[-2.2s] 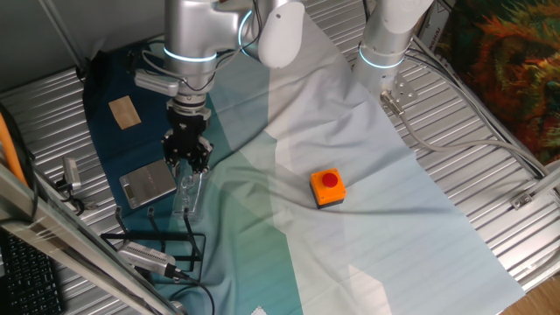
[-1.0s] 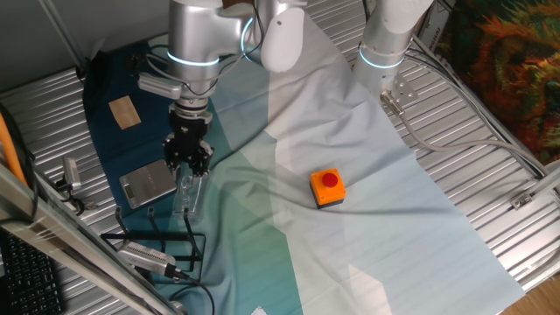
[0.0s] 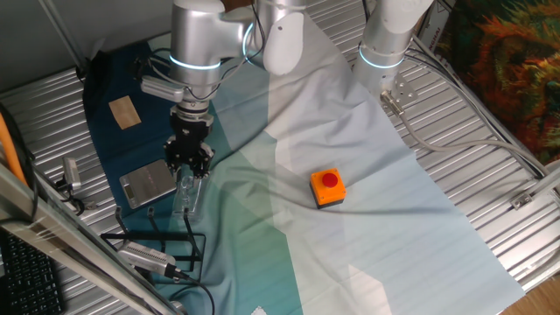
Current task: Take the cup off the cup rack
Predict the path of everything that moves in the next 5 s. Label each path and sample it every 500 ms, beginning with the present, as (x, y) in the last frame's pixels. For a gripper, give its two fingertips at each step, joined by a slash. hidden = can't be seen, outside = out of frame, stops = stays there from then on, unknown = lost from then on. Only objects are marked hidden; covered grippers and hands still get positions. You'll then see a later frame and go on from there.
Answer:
clear plastic cup: (189, 192) (189, 192) (189, 192) (189, 192) (189, 192) (190, 190) (191, 185) (194, 179) (197, 172) (200, 169) (204, 164)
gripper: (194, 186)/(179, 182) (194, 186)/(180, 182) (190, 185)/(183, 183) (189, 185)/(184, 184) (189, 185)/(183, 183) (188, 181)/(183, 180) (188, 179)/(182, 177) (189, 175)/(183, 172) (191, 170)/(186, 168) (193, 167)/(187, 165) (198, 161)/(192, 158)

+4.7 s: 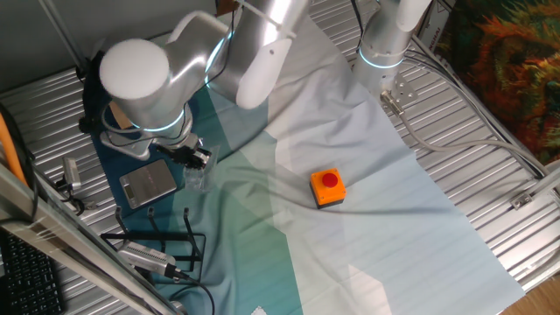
clear plastic cup: (201, 168) (205, 162) (208, 155) (210, 149) (211, 147) (211, 147) (211, 147) (211, 147) hidden hidden hidden
gripper: (194, 166)/(188, 163) (199, 159)/(193, 157) (204, 154)/(199, 152) (206, 151)/(200, 149) (205, 151)/(199, 149) (206, 150)/(200, 148) (205, 151)/(200, 149) (204, 152)/(199, 150) (205, 150)/(200, 148) (205, 150)/(199, 148) (202, 146)/(196, 144)

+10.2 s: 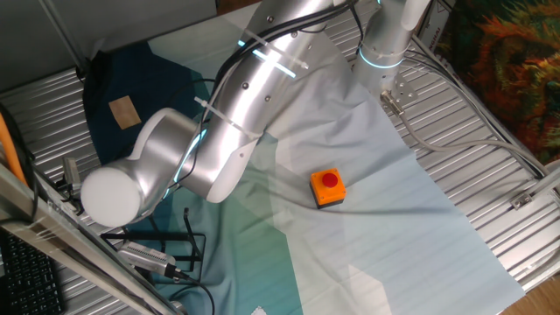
gripper: (203, 149)/(198, 147) (203, 150)/(197, 148) (203, 150)/(196, 148) (204, 154)/(194, 150) (204, 157)/(190, 152) (203, 156)/(189, 151) (199, 158)/(185, 152) (201, 155)/(187, 147) (221, 140)/(208, 130) (231, 118)/(219, 108) (232, 116)/(220, 106)

